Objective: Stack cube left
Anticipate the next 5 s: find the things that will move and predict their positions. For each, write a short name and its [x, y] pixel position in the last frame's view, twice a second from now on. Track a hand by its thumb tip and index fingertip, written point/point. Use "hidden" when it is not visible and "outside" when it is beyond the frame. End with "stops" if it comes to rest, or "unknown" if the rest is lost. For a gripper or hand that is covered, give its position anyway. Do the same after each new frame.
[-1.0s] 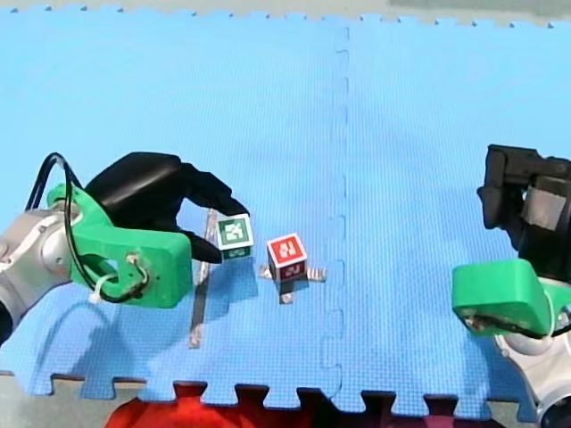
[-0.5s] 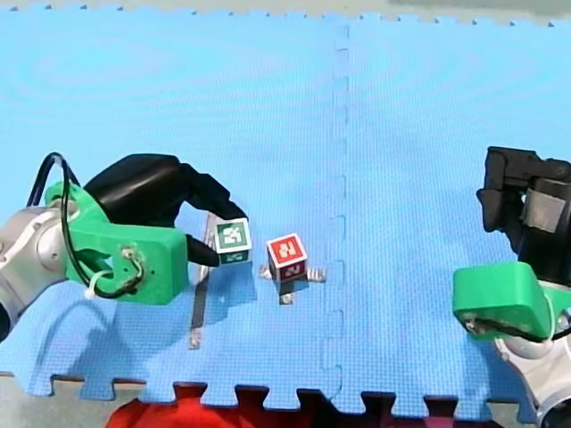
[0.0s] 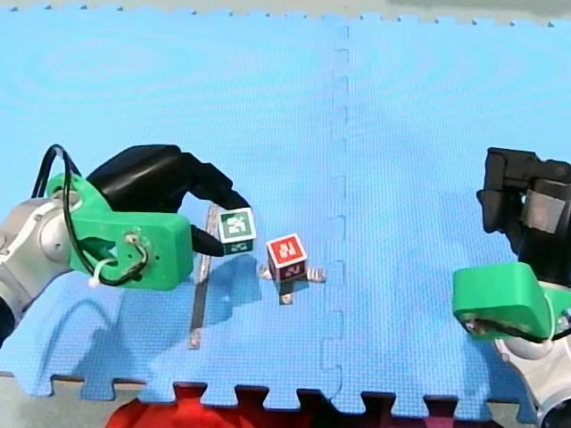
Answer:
green cube with white markers: [236, 231] [255, 227] [278, 220] [286, 223] [291, 229] [289, 235] stops
left robot hand: [223, 251]/[249, 209] [241, 247]/[267, 204] [264, 240]/[291, 197] [271, 243]/[299, 200] [276, 248]/[305, 208] [275, 254]/[303, 215] stops

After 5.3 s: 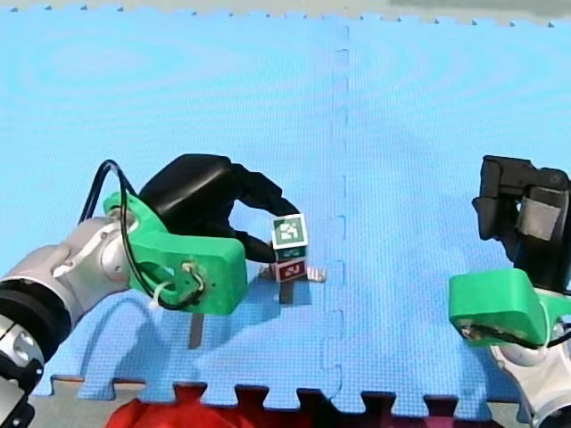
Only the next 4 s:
left robot hand: [276, 257]/[299, 215] [276, 261]/[303, 188] [279, 259]/[305, 163] [270, 245]/[298, 144] [232, 211]/[253, 113] [186, 163]/[193, 84] [143, 131]/[137, 74] [120, 123]/[109, 74] [112, 123]/[100, 74]
right robot hand: [474, 201]/[485, 235] [475, 199]/[486, 234] [476, 199]/[488, 234] [478, 200]/[489, 235] [481, 202]/[493, 236] [485, 208]/[498, 240] [461, 187]/[474, 213] [435, 171]/[446, 191] [424, 168]/[434, 185]

